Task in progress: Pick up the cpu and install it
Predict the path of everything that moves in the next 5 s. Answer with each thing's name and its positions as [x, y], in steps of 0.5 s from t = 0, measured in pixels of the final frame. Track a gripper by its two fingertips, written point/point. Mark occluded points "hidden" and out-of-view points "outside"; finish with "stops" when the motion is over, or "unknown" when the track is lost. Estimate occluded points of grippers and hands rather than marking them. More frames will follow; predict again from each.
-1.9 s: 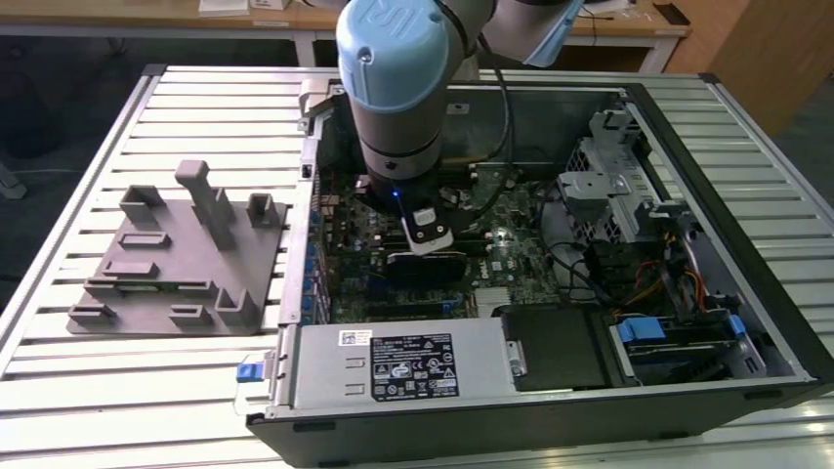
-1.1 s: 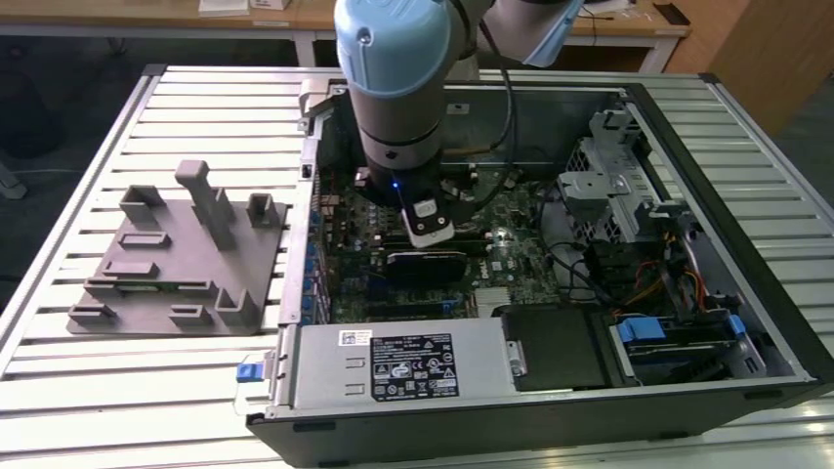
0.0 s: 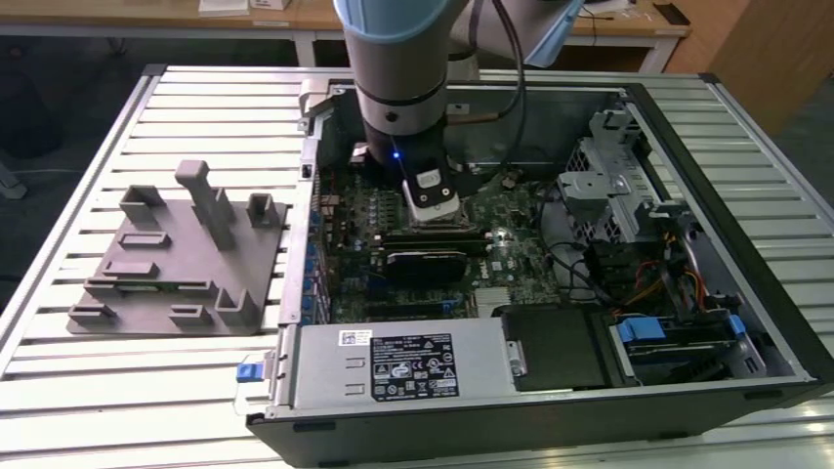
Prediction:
gripper: [410, 206]/[410, 206] [412, 211]/[412, 211] [418, 215]/[418, 215] [426, 216]/[425, 215] [428, 219]/[427, 219] [427, 221]/[427, 221] [426, 223]/[426, 223] [423, 226]/[422, 226] [418, 227]/[418, 227] stops

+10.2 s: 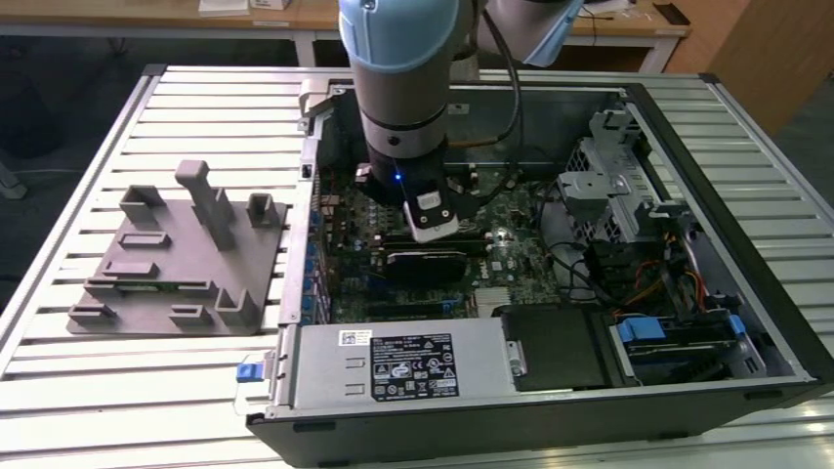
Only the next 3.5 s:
gripper: [411, 224]/[410, 224] [416, 223]/[416, 223] [422, 219]/[421, 219] [426, 217]/[426, 217] [430, 215]/[430, 215] [434, 212]/[433, 212] [439, 212]/[438, 212] [442, 211]/[441, 211]

